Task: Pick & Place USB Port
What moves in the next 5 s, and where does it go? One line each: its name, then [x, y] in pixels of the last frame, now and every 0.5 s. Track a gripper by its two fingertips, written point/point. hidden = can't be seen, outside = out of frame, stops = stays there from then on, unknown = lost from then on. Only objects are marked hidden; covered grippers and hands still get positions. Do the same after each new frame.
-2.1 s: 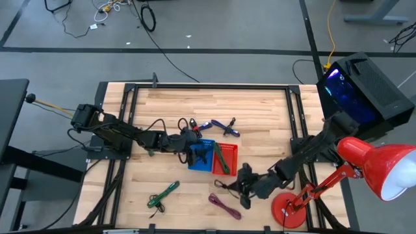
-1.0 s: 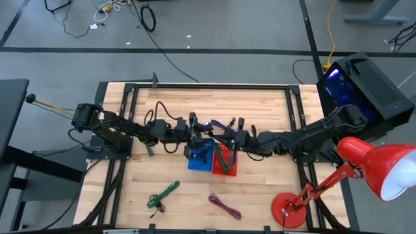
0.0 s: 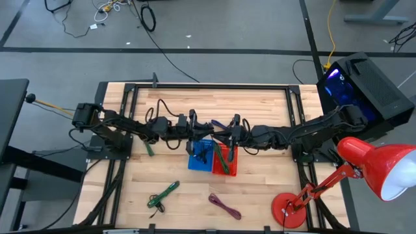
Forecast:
black USB cable: [212, 133] [207, 131] [202, 144] [202, 152] stops
robot's left gripper: [213, 125]/[213, 126] [207, 130]/[207, 131] [201, 142]/[201, 143] [200, 148]/[201, 148] [199, 148]/[201, 151] [198, 137]/[203, 142] [201, 128]/[206, 134] [202, 129]/[206, 136] stops
robot's right gripper: [212, 138]/[212, 136] [223, 139]/[224, 135] [225, 137]/[226, 132] [225, 136]/[226, 132] [225, 137]/[226, 132] [225, 137]/[227, 133] [235, 175]/[235, 171] [237, 201]/[237, 199] [236, 210]/[236, 205] [235, 209]/[235, 204] [230, 217]/[230, 212]

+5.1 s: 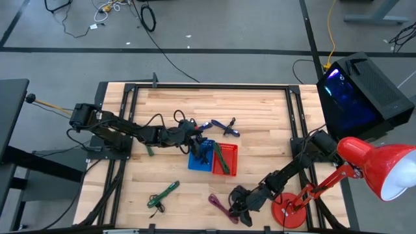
maroon cord bundle: [224, 208] [223, 208] [223, 207] [223, 201] [223, 186] [222, 164] [223, 158] [223, 155] stops
robot's right gripper: [230, 217]/[230, 212] [231, 216]/[231, 211] [232, 212]/[233, 208] [232, 209]/[232, 209] [231, 195]/[231, 195] [228, 171]/[228, 171] [227, 163]/[227, 163] [228, 160]/[228, 160] [227, 162]/[229, 160] [224, 154]/[227, 149] [232, 131]/[235, 128]

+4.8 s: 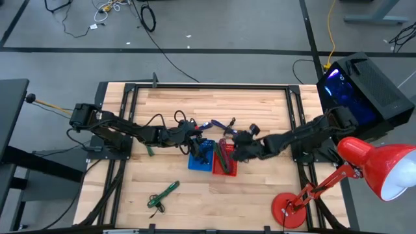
robot's right gripper: [232, 139]/[235, 135] [227, 126]/[231, 122] [227, 131]/[230, 126] [232, 131]/[232, 125] [234, 132]/[233, 127] [231, 131]/[230, 125] [229, 130]/[229, 128] [228, 131]/[228, 127] [228, 131]/[228, 125] stops

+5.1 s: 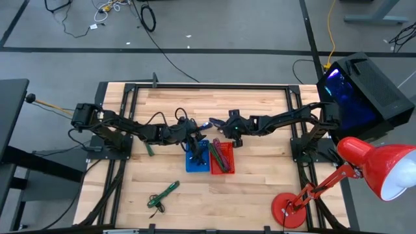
black USB cable: [224, 127] [224, 127] [224, 127] [224, 127] [224, 126] [225, 124] [223, 127] [218, 134] [211, 139] [207, 138] [205, 145]
robot's left gripper: [202, 129]/[206, 136] [202, 128]/[206, 135] [202, 128]/[206, 135] [202, 128]/[206, 135] [202, 128]/[206, 135] [202, 128]/[206, 135] [209, 131]/[211, 139] [215, 137]/[214, 146] [214, 131]/[213, 142] [214, 137]/[214, 138] [209, 154]/[209, 155]
robot's right gripper: [226, 130]/[225, 125] [225, 131]/[225, 125] [225, 132]/[224, 127] [225, 132]/[224, 127] [226, 130]/[226, 129] [228, 121]/[228, 121] [222, 139]/[222, 139] [218, 139]/[218, 139] [212, 140]/[212, 140] [208, 139]/[208, 139] [213, 126]/[213, 125]

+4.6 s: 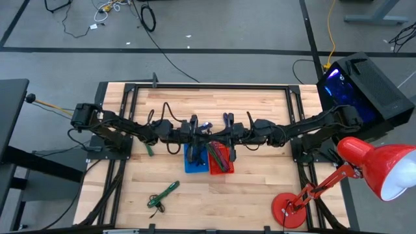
black USB cable: [207, 137] [204, 147] [201, 157] [200, 159] [199, 160] [198, 160] stops
robot's left gripper: [214, 137]/[214, 138] [206, 156]/[207, 156] [197, 150]/[198, 150] [197, 149]/[197, 150] [199, 150]/[199, 150] [199, 150]/[201, 152] [197, 145]/[202, 149] [197, 151]/[202, 156] [196, 145]/[202, 150] [182, 157]/[187, 162] [159, 175]/[165, 178]
robot's right gripper: [208, 138]/[208, 138] [215, 124]/[215, 122] [218, 123]/[218, 121] [218, 126]/[218, 124] stops

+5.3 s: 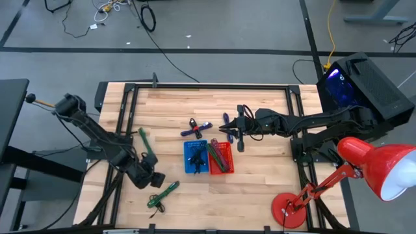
green cord bundle: [163, 194] [163, 194] [163, 193] [167, 184] [178, 163] [188, 142] [206, 125] [219, 121] [222, 120] [224, 130] [226, 144]
robot's left gripper: [155, 182]/[161, 185] [157, 195]/[164, 198] [159, 197]/[165, 201] [165, 196]/[165, 197] [160, 188]/[161, 188] [180, 140]/[181, 140] [210, 124]/[211, 125] [220, 121]/[220, 122] [223, 121]/[224, 124] [212, 116]/[213, 121] [193, 105]/[195, 110]
robot's right gripper: [219, 130]/[219, 128] [219, 130]/[219, 128] [219, 130]/[219, 128] [219, 130]/[219, 128] [219, 130]/[219, 128] [219, 133]/[218, 131] [218, 126]/[218, 123] [219, 124]/[219, 115] [219, 118]/[219, 117] [223, 115]/[223, 114] [224, 143]/[224, 143]

